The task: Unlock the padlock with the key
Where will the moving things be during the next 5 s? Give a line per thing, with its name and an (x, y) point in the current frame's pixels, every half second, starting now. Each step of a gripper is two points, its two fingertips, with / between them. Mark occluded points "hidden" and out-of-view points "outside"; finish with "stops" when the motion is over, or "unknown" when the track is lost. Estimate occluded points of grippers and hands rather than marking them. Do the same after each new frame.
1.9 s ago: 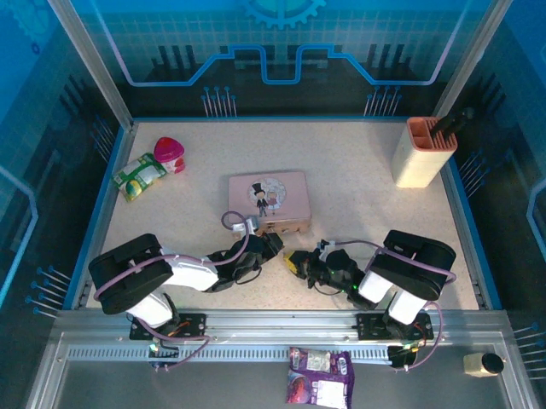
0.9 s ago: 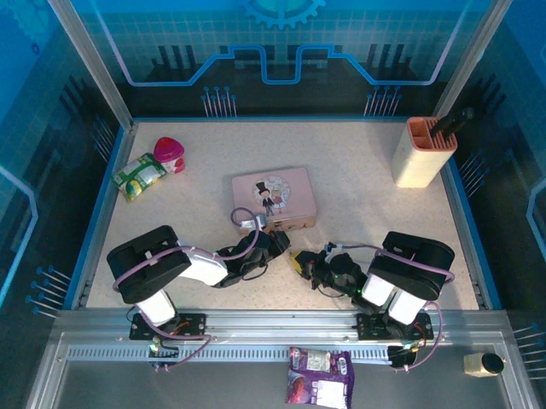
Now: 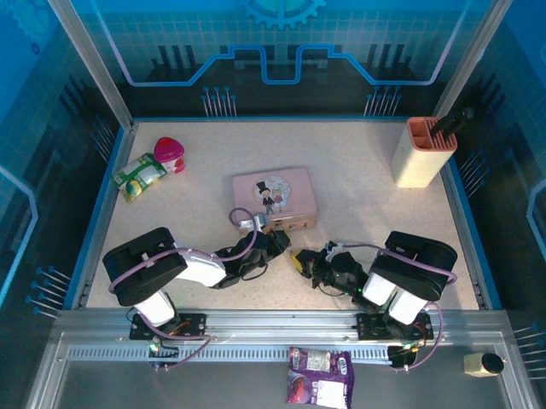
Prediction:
small metal key: (290, 251) (290, 249) (293, 245) (292, 244) (302, 234) (315, 231) (305, 229) (299, 230) stops
robot's left gripper: (287, 237)/(288, 236) (286, 235)/(288, 234) (288, 237)/(289, 236) (286, 235)/(287, 234) (279, 237)/(281, 236) (276, 243)/(282, 241) (274, 237)/(283, 238) (288, 233)/(292, 238) (293, 235)/(295, 240) stops
robot's right gripper: (293, 254)/(293, 255) (293, 252)/(293, 252) (296, 245)/(296, 245) (294, 245)/(294, 245) (307, 233)/(307, 233) (321, 227)/(321, 227) (310, 226)/(310, 226) (301, 228)/(301, 228) (306, 227)/(306, 227) (301, 231)/(302, 231) (302, 231)/(302, 231)

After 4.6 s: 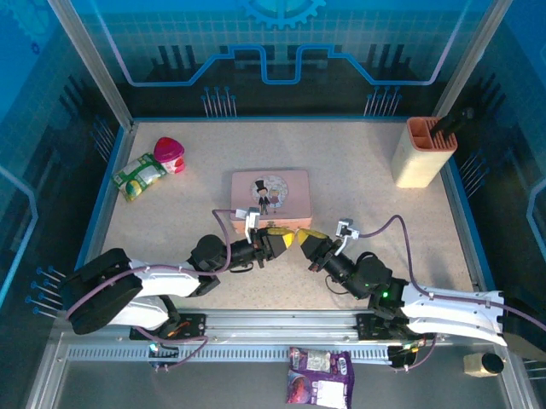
small metal key: (297, 231) (299, 231) (300, 230) (301, 229) (298, 230) (299, 229) (297, 234) (295, 239) (295, 239) (299, 238) (313, 233)
robot's left gripper: (294, 233)/(295, 235) (293, 233)/(293, 233) (292, 231)/(292, 231) (292, 229)/(294, 232) (295, 231)/(295, 232) (292, 232)/(292, 232) (294, 237)/(294, 237) (293, 240)/(293, 240) (292, 240)/(292, 240) (289, 234)/(292, 241) (274, 235)/(285, 238)
robot's right gripper: (301, 231)/(302, 231) (302, 233)/(302, 233) (307, 230)/(307, 230) (307, 229)/(308, 229) (302, 230)/(303, 230) (302, 230)/(304, 229) (298, 237)/(300, 234) (298, 239)/(298, 238) (298, 240)/(298, 239) (301, 236)/(301, 236) (318, 233)/(318, 233)

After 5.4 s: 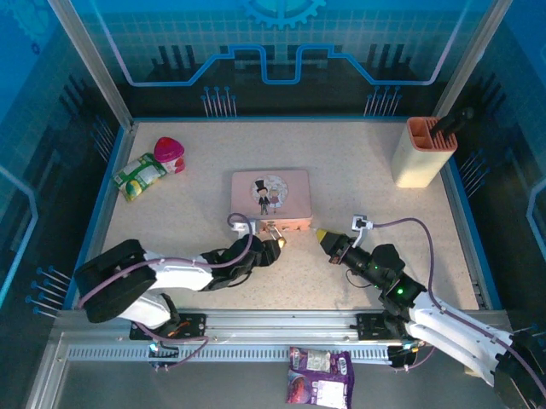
brass padlock: (278, 238) (278, 237) (279, 236) (281, 233) (282, 231) (282, 229) (282, 227) (283, 228) stops
small metal key: (315, 230) (313, 231) (311, 234) (307, 243) (301, 249) (294, 246) stops
robot's left gripper: (262, 246)/(276, 244) (272, 240)/(283, 238) (281, 238)/(283, 238) (282, 236)/(284, 236) (284, 232)/(286, 231) stops
robot's right gripper: (320, 231)/(320, 231) (318, 231)/(318, 231) (316, 236)/(317, 236) (310, 253)/(311, 253) (304, 251)/(305, 251) (294, 251)/(294, 252) (299, 243)/(299, 244) stops

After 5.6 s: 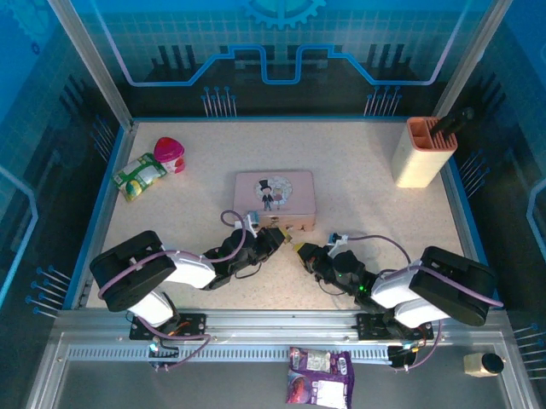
robot's right gripper: (297, 246)/(297, 247) (297, 247)/(297, 247) (296, 247)/(296, 247) (294, 245)/(294, 246) (294, 246)/(294, 246) (294, 245)/(294, 246) (296, 245)/(296, 246) (300, 236)/(302, 240) (311, 235)/(320, 235) (294, 261)/(302, 252) (288, 258)/(294, 250)

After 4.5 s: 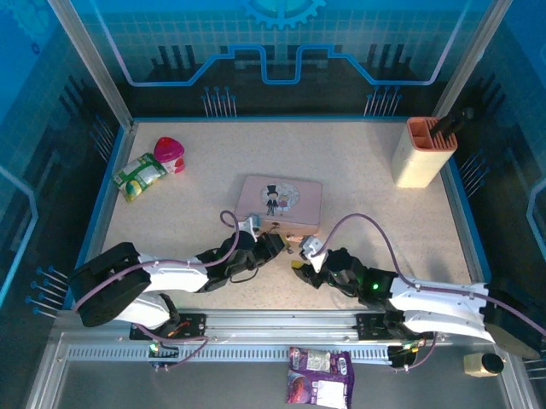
robot's left gripper: (283, 241)/(285, 240) (282, 242)/(283, 241) (282, 242)/(283, 241) (281, 242)/(282, 241) (280, 240)/(281, 239) (280, 242)/(282, 241) (274, 244)/(283, 237) (252, 239)/(264, 231) (223, 223)/(242, 216) (223, 211)/(244, 207) (222, 210)/(244, 206)
robot's right gripper: (294, 261)/(302, 252) (288, 258)/(294, 250) (285, 255)/(291, 248) (286, 251)/(289, 247) (286, 248)/(287, 248) (286, 250)/(287, 250) (286, 253)/(286, 253) (285, 258)/(285, 258) (282, 253)/(287, 252) (284, 251)/(297, 246) (278, 253)/(293, 245)

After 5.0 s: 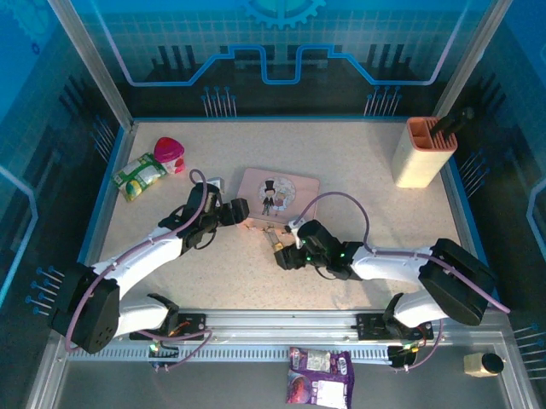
pink tin box: (276, 201) (278, 200) (278, 200) (279, 199) (284, 193) (286, 188) (289, 183) (291, 177) stops
brass padlock: (275, 242) (275, 237) (276, 235) (281, 236) (288, 228) (294, 220) (300, 213) (305, 206) (304, 204) (304, 202) (307, 194)
robot's left gripper: (222, 210)/(244, 206) (222, 210)/(243, 206) (223, 210)/(244, 205) (229, 206)/(249, 202) (235, 208)/(255, 203) (247, 212)/(267, 208) (248, 217)/(268, 213) (253, 203)/(275, 199) (258, 194)/(279, 190) stops
robot's right gripper: (278, 253)/(293, 245) (276, 244)/(288, 238) (279, 245)/(281, 244) (284, 243)/(286, 242) (292, 234)/(294, 234) (299, 226)/(301, 226) (303, 216)/(305, 216) (307, 209)/(308, 210) (307, 206)/(308, 207) (307, 203)/(308, 204) (309, 196)/(310, 197)

